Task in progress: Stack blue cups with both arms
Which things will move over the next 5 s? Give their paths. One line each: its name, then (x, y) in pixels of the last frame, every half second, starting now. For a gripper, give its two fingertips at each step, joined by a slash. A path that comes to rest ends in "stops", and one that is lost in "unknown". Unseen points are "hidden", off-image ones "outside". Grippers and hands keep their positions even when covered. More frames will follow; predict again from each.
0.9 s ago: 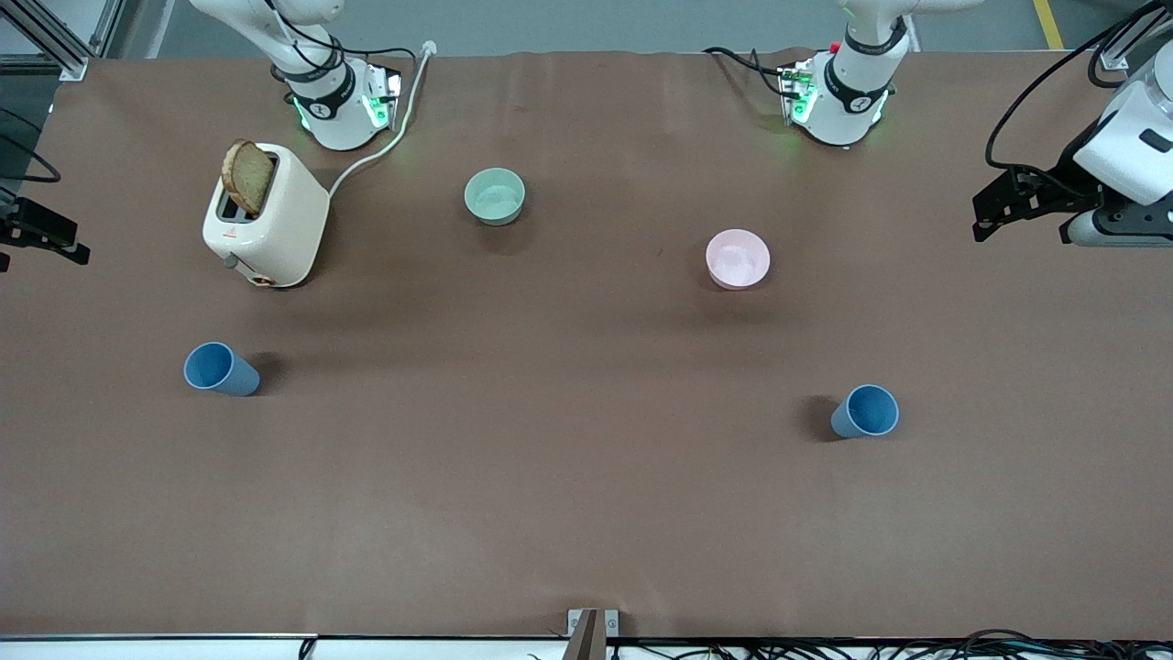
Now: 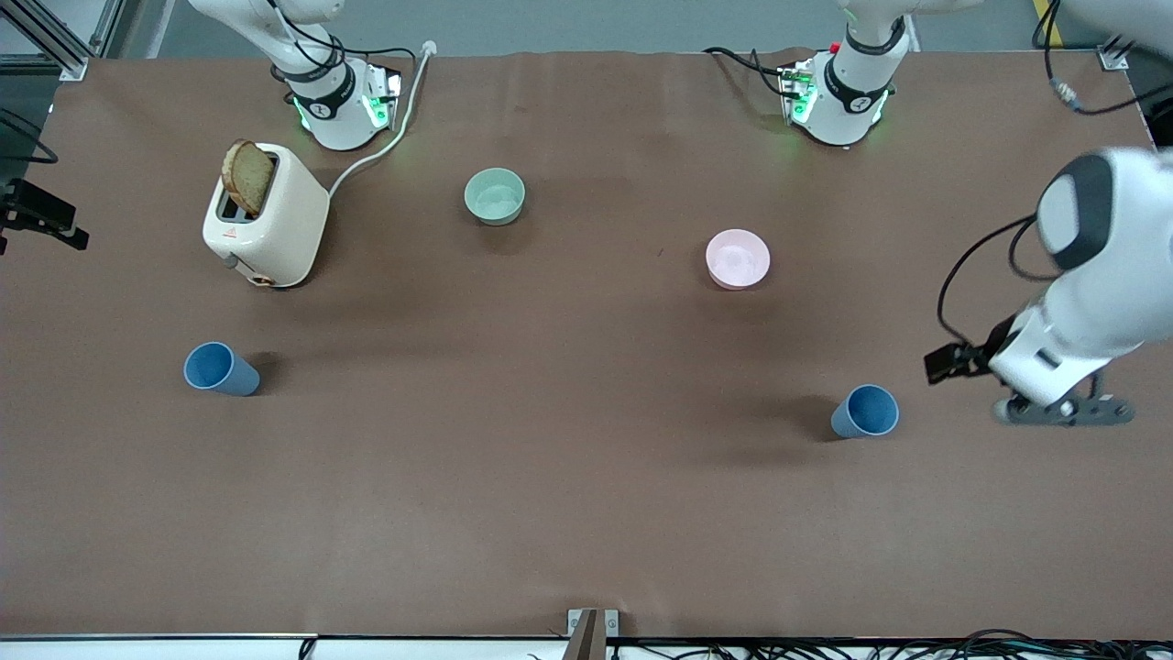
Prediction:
blue cup: (865, 412) (865, 412) (862, 412) (809, 403) (695, 375) (623, 343) (577, 323) stops
blue cup: (220, 368) (220, 368) (221, 368) (224, 368) (225, 369) (227, 370) (246, 364) (293, 345) (362, 323) (469, 287) (534, 283)
robot's left gripper: (932, 378)/(998, 379) (885, 407)/(939, 408) (874, 406)/(894, 407) (852, 414)/(854, 414) (671, 347)/(673, 347) (606, 304)/(608, 304) (590, 319)/(600, 317) (639, 342)/(689, 327) (867, 303)/(944, 287) (946, 274)/(1025, 270) (964, 245)/(1040, 245)
robot's right gripper: (8, 248)/(85, 243) (38, 313)/(108, 311) (119, 368)/(175, 368) (151, 376)/(200, 376) (170, 373)/(211, 373) (189, 372)/(199, 372) (197, 367)/(199, 367) (226, 351)/(228, 351) (331, 319)/(334, 319) (443, 280)/(446, 281) (507, 279)/(510, 279)

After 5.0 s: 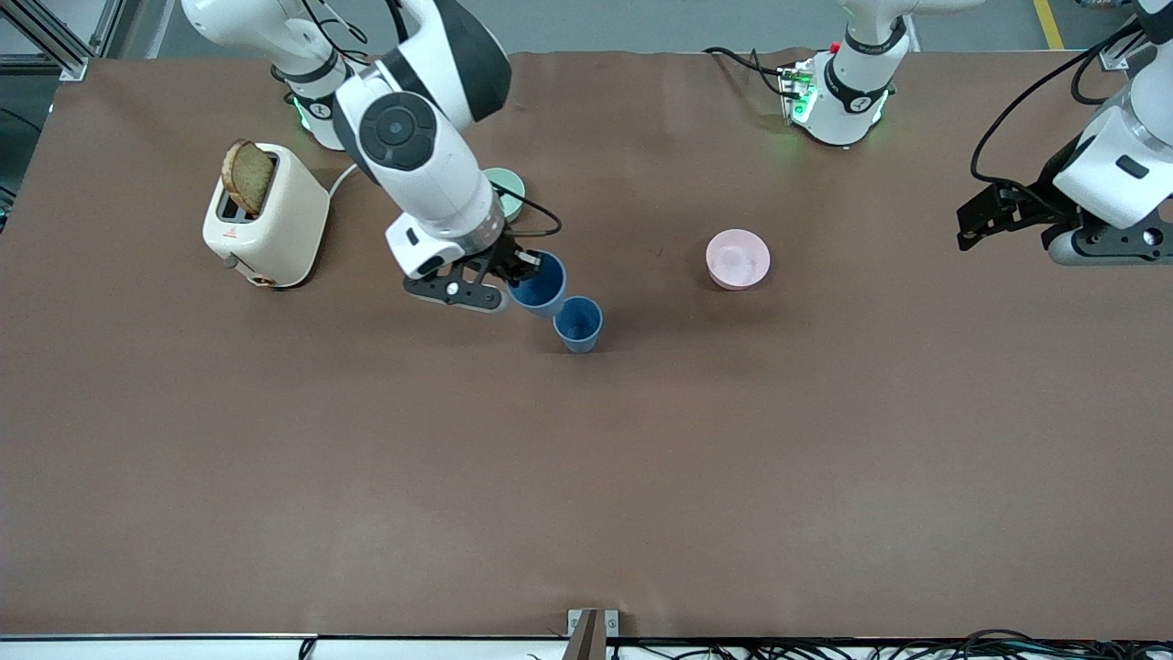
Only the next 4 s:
blue cup: (539, 282) (572, 294) (580, 305) (580, 314) stops
robot's right gripper: (512, 280)/(515, 280) (544, 289)/(547, 289) (556, 295)/(560, 295) (551, 301)/(558, 302) (491, 303)/(535, 312) (286, 285)/(345, 304) (99, 222)/(169, 237) outside/(72, 166) outside/(36, 187)

